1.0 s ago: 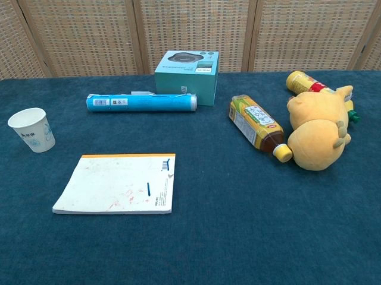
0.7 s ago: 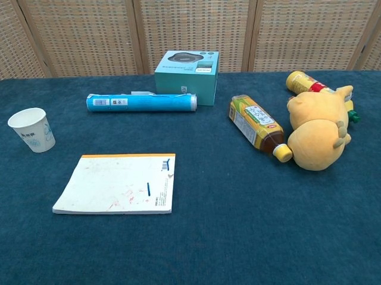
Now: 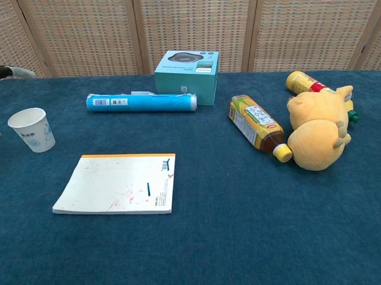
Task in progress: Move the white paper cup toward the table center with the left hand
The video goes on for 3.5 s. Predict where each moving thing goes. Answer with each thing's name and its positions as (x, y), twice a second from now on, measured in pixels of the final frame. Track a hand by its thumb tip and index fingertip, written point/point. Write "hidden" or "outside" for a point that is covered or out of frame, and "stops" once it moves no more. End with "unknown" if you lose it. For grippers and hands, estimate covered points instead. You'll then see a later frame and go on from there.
white paper cup: (33, 129) (33, 129) (29, 131) (64, 114) (116, 118) (130, 129) (125, 128) (124, 128)
left robot hand: (1, 135)/(35, 75) (27, 144)/(57, 94) (35, 138)/(47, 120) (67, 121)/(79, 102) (121, 126)/(131, 106) (136, 137)/(147, 117) (129, 135)/(146, 102) (126, 133)/(154, 81)

